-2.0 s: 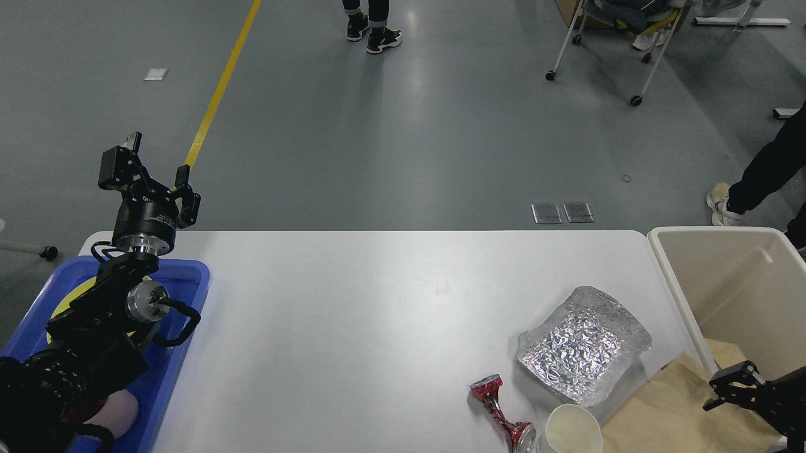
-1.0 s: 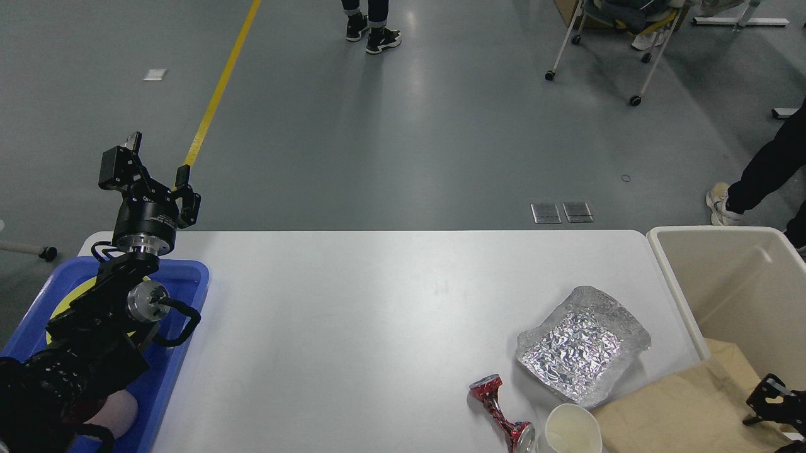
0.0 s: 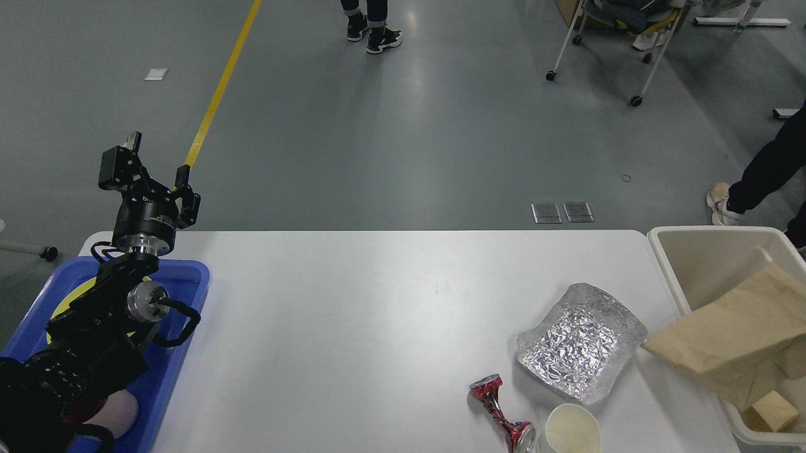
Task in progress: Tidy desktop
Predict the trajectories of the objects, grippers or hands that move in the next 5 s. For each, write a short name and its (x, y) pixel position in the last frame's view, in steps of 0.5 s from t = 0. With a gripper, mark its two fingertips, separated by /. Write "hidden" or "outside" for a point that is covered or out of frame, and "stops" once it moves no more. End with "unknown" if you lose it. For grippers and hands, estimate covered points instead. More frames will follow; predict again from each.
brown paper bag: (740, 335) (765, 182) (777, 186) (788, 281) (779, 336) (764, 365) (759, 375) stops
robot's right gripper: outside outside outside outside outside (666, 151)/(718, 173) (522, 191)/(585, 203) (547, 284)/(601, 299) (581, 320)/(632, 337) (590, 341)/(637, 362) (604, 323)/(643, 342)

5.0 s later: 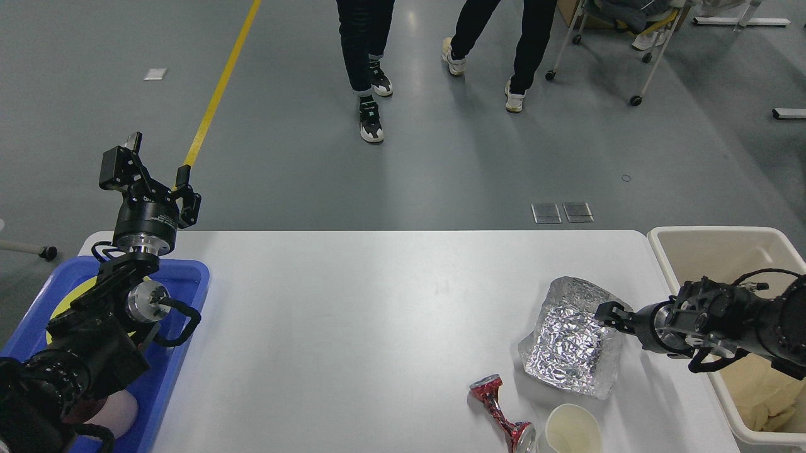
crumpled aluminium foil tray: (577, 337) (577, 334) (577, 317) (592, 237) (655, 123) (739, 198) (756, 280) (722, 338) stops
robot's right gripper: (604, 323)/(643, 342) (613, 337)/(629, 344) (620, 316)/(620, 316) (642, 211)/(642, 211) (710, 86)/(710, 86) (796, 196)/(796, 196) outside outside (671, 206)/(722, 230) (598, 197)/(654, 229) (631, 247)/(683, 287)

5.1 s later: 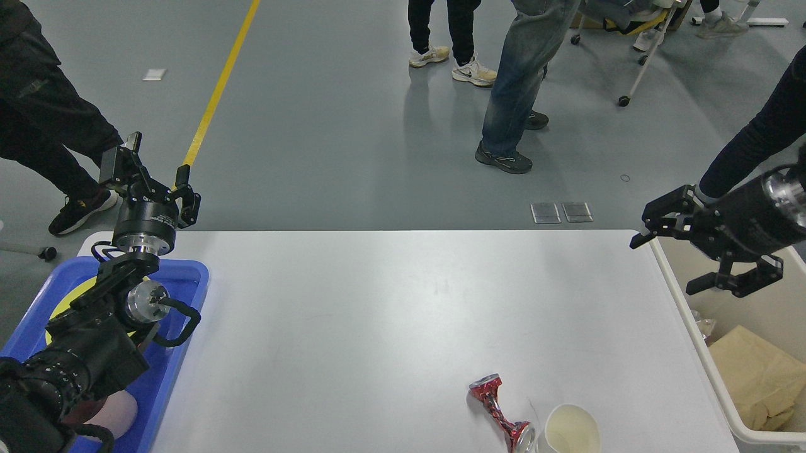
white paper cup: (570, 433) (570, 433) (570, 433) (570, 433) (571, 432) (573, 428) (576, 418) (574, 394) (554, 281) (628, 90) (750, 155)
robot's right gripper: (635, 263)/(688, 303) (609, 324)/(666, 354) (581, 362)/(640, 368) (587, 403)/(647, 407) (592, 432)/(653, 436) (577, 422)/(632, 428) (591, 421)/(602, 423) (594, 413)/(594, 413) (566, 300)/(566, 300) (640, 93)/(640, 93) (766, 164)/(766, 164)

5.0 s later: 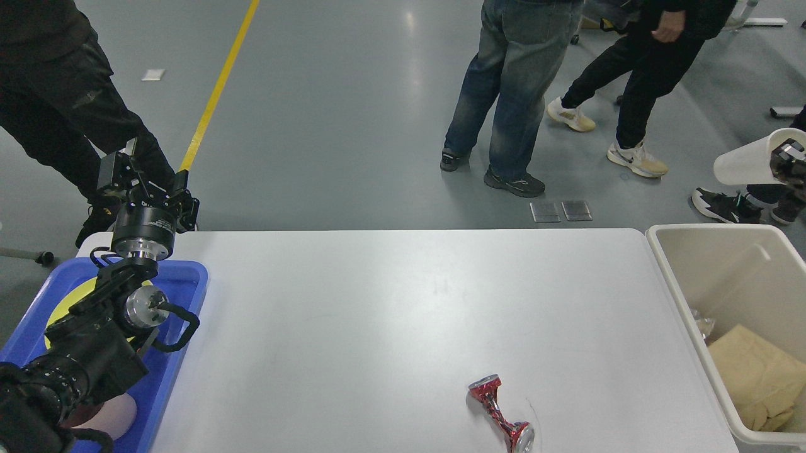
white paper cup: (759, 160) (759, 274) (712, 338) hidden hidden hidden hidden hidden hidden hidden hidden
robot's right gripper: (774, 174)/(774, 174) (789, 248)/outside (728, 180)/(771, 213) (587, 136)/(641, 150) (499, 148)/(561, 149) (465, 251)/(516, 248) (485, 348)/(532, 331) (492, 391)/(537, 370) (497, 416)/(542, 396) (495, 423)/(515, 416) (515, 408)/(515, 408)

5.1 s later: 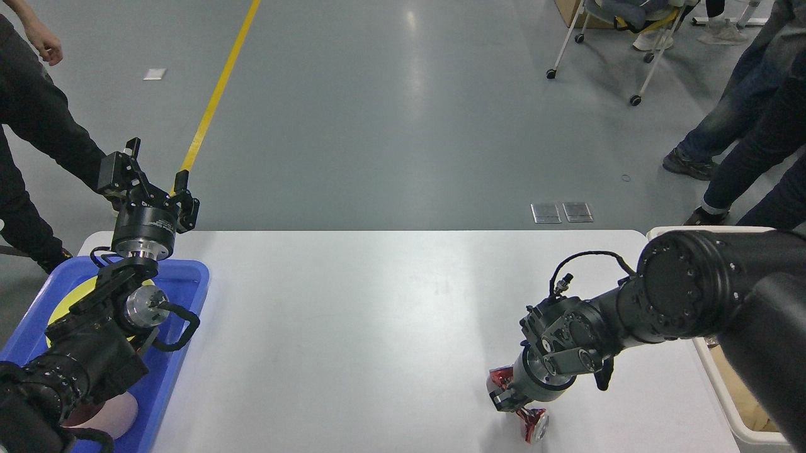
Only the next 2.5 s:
crushed red can: (519, 403) (582, 240) (675, 141) (795, 277) (772, 346) (741, 347)
robot's right gripper: (516, 399)/(516, 399) (561, 179)/(561, 179) (669, 125)/(669, 125) (785, 248)/outside (805, 266)/outside (766, 154)/(746, 203)

